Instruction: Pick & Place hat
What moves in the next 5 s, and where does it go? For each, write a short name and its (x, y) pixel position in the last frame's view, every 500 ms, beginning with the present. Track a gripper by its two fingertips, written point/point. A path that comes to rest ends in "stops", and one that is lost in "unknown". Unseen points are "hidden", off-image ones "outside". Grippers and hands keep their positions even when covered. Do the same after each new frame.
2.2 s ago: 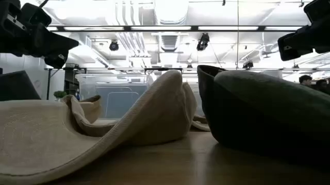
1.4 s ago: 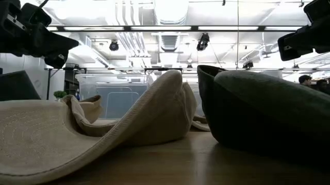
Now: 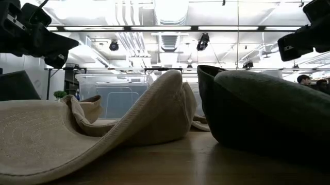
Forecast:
beige baseball cap: (192, 113) (192, 113) (192, 113) (192, 113) (192, 113) (192, 113) (192, 111) (190, 99) (189, 88) (189, 71) (194, 46)
robot's right gripper: (287, 42)/(287, 42) (284, 21)/(283, 21) (274, 41)/(273, 43) (257, 69)/(257, 81) (223, 94)/(228, 102) (229, 96)/(235, 100) (230, 105)/(236, 108) (224, 116)/(230, 119) (219, 97)/(219, 97) (216, 64)/(217, 65) (224, 44)/(224, 44)

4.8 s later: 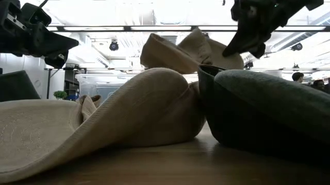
beige baseball cap: (191, 55) (199, 31) (200, 31) (203, 46) (202, 70) (200, 89) (200, 100) stops
robot's left gripper: (75, 48)/(75, 48) (75, 48)/(75, 48) (76, 43)/(76, 43) (76, 43)/(76, 43) (76, 43)/(76, 43) (76, 43)/(76, 43) (76, 43)/(76, 43) (76, 43)/(76, 43) (79, 42)/(78, 42) (80, 39)/(80, 39) (83, 36)/(82, 30)
robot's right gripper: (224, 56)/(224, 56) (225, 27)/(225, 27) (221, 21)/(221, 21) (218, 33)/(218, 33) (212, 56)/(212, 56) (206, 69)/(206, 68) (206, 63)/(206, 58) (198, 53)/(200, 49) (194, 43)/(196, 42) (194, 35)/(195, 36) (195, 39)/(197, 40)

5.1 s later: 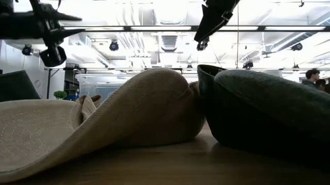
beige baseball cap: (70, 112) (70, 112) (70, 112) (70, 112) (70, 112) (75, 108) (86, 93) (117, 54) (140, 11) (140, 2) (139, 0)
dark green baseball cap: (15, 103) (15, 103) (15, 103) (15, 103) (14, 103) (6, 104) (4, 106) stops
robot's left gripper: (85, 32)/(83, 24) (75, 43)/(80, 34) (21, 66)/(32, 63) (1, 90)/(13, 90) outside/(10, 104) (18, 107)/(19, 106) (54, 86)/(55, 85) (92, 50)/(92, 50) (120, 15)/(120, 15) (121, 5)/(121, 5) outside
robot's right gripper: (197, 41)/(198, 42) (197, 43)/(199, 44) (197, 43)/(199, 43) (198, 44)/(199, 44) (198, 44)/(199, 44) (198, 44)/(199, 44) (198, 44)/(199, 44) (198, 44)/(199, 44) (186, 33)/(189, 35) (169, 9)/(175, 11) outside

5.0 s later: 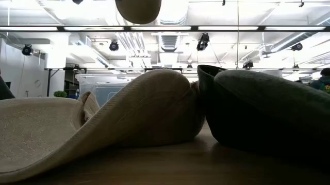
beige baseball cap: (139, 0) (142, 0) (146, 1) (148, 3) (162, 13) (180, 30) (188, 53) (195, 76) (199, 86) stops
robot's left gripper: outside outside outside (125, 4)/(129, 0) (121, 14)/(127, 8) (124, 19)/(130, 13) (125, 21)/(131, 15) (124, 22)/(131, 16) (124, 24)/(130, 19) (124, 24)/(130, 19) (123, 29)/(129, 23)
robot's right gripper: outside outside outside outside outside (197, 19)/(197, 18) (204, 40)/(204, 40) (208, 68)/(207, 68) (206, 82)/(206, 82) (206, 78)/(205, 76) (209, 68)/(207, 64)

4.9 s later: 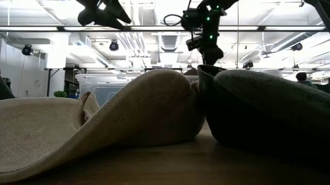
beige baseball cap: (100, 124) (100, 124) (100, 124) (100, 124) (100, 124) (101, 122) (106, 105) (120, 69) (133, 34) (143, 5) (138, 3)
robot's left gripper: (123, 27)/(129, 22) (120, 42)/(124, 30) (81, 73)/(90, 57) (68, 80)/(80, 60) (55, 98)/(70, 74) (48, 124)/(60, 105) (76, 108)/(76, 106) (91, 75)/(91, 74) (114, 40)/(115, 39) outside outside
robot's right gripper: (207, 72)/(205, 68) (209, 48)/(209, 44) (204, 33)/(205, 33) (203, 34)/(204, 33) (203, 34)/(204, 34) (203, 35)/(204, 34) (203, 35)/(204, 34) (203, 35)/(205, 35) (202, 34)/(205, 35) (202, 32)/(204, 35) (179, 6)/(180, 12)

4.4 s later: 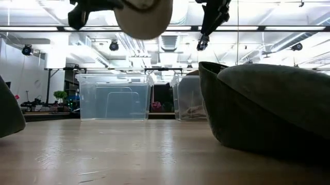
beige baseball cap: (144, 5) (139, 3) (133, 1) (132, 0) (137, 0) (142, 0) (157, 5) (180, 32) (185, 45) (189, 57) (196, 68)
robot's left gripper: (121, 5)/(121, 4) outside outside outside outside outside outside (123, 5)/outside (123, 6)/outside (123, 6)/outside (123, 9)/(127, 0)
robot's right gripper: (202, 33)/(205, 36) (186, 15)/(187, 20) outside outside outside outside (178, 3)/(178, 3) (200, 30)/(200, 30) (206, 37)/(206, 37) (206, 56)/(206, 56) (208, 57)/(208, 57)

